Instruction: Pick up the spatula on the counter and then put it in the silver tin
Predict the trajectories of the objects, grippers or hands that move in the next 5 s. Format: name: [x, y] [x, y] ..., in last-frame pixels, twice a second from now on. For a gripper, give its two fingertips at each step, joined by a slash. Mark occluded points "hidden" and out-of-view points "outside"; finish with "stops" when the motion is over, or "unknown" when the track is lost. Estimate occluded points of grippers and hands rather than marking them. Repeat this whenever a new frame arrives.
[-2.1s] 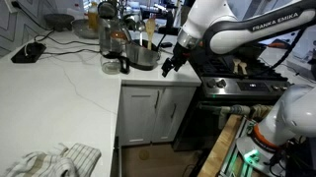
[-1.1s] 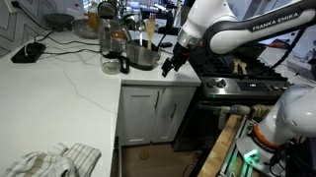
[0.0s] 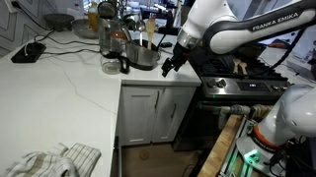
gripper: [175, 71]/[164, 76] [175, 71]/[164, 76] [179, 64]/[168, 68] [189, 56]/[179, 59] [200, 43]/[191, 45] [203, 39]/[196, 41] [195, 38]/[187, 40] [190, 36]/[182, 38] [189, 36]/[180, 38] [183, 42]/[175, 44] [183, 47]/[174, 49]

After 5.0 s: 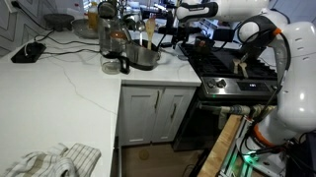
metal slotted spatula: [175, 55] [175, 55] [175, 55] [175, 55] [175, 55] [174, 55] [173, 50] [175, 42] [178, 32] [181, 28] [181, 26]
gripper: [183, 47]/[174, 49] [181, 50]/[173, 52] [178, 51]/[170, 53] [174, 52]/[168, 54] [171, 53]/[169, 54] [171, 53]/[169, 54] [170, 48]/[168, 48] [172, 41]/[170, 41] [177, 37]/[174, 37] [180, 32]/[177, 31] [180, 31]/[177, 30]

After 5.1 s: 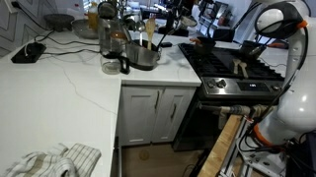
metal slotted spatula: [181, 26] [180, 19] [179, 11] [173, 9] [168, 13] [164, 16] [160, 19] [158, 20] [158, 24] [158, 29] [158, 34]
gripper: [179, 31]/[176, 30] [177, 29]/[174, 27] [179, 15]/[176, 13] [170, 11]/[168, 9] [163, 22]/[160, 20] [162, 20]/[160, 19] [162, 24]/[159, 23] [159, 28]/[156, 27] [156, 34]/[153, 33] [156, 40]/[154, 39] [156, 49]/[154, 48]

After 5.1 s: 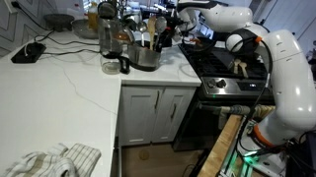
gripper: [156, 49]/[154, 48] [160, 47]/[151, 44] [162, 42]/[152, 38] [163, 39]/[154, 35] [165, 33]/[155, 28] [167, 35]/[154, 29] [167, 33]/[154, 26] [170, 25]/[156, 16] [175, 18]/[161, 7] [175, 8]/outside [177, 10]/[162, 3]

